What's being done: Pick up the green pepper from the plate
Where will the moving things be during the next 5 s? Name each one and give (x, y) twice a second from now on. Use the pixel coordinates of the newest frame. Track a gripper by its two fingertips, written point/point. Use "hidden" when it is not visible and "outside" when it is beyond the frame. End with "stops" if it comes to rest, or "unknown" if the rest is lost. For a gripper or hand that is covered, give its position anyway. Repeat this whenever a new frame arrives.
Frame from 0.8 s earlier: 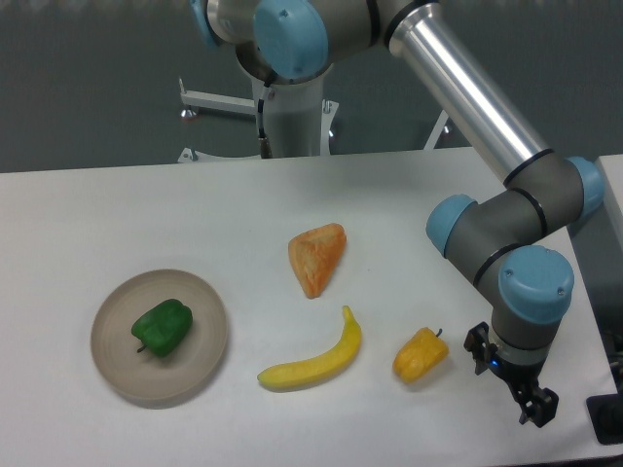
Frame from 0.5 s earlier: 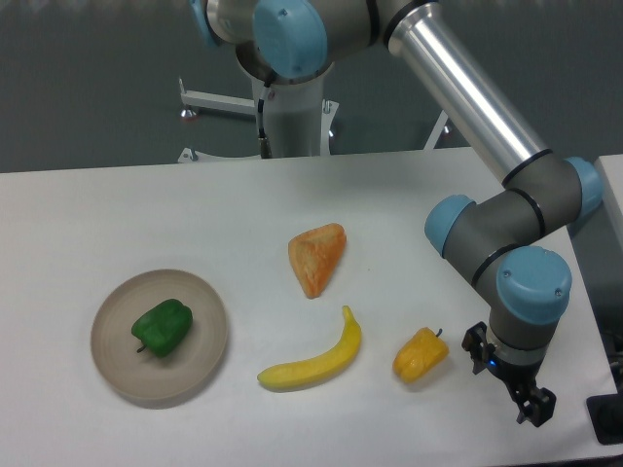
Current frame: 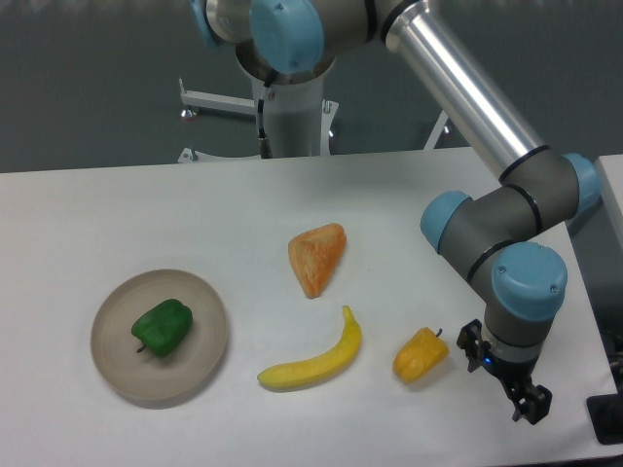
gripper: (518, 413)/(476, 368) (495, 393)/(448, 352) (392, 348)/(343, 313) (265, 333)/(218, 300) (198, 335)/(151, 305) (192, 333)/(146, 303) (191, 326)/(146, 297) (184, 328)/(139, 299) (184, 328)/(139, 300) (181, 333)/(135, 306) (167, 326)/(148, 314)

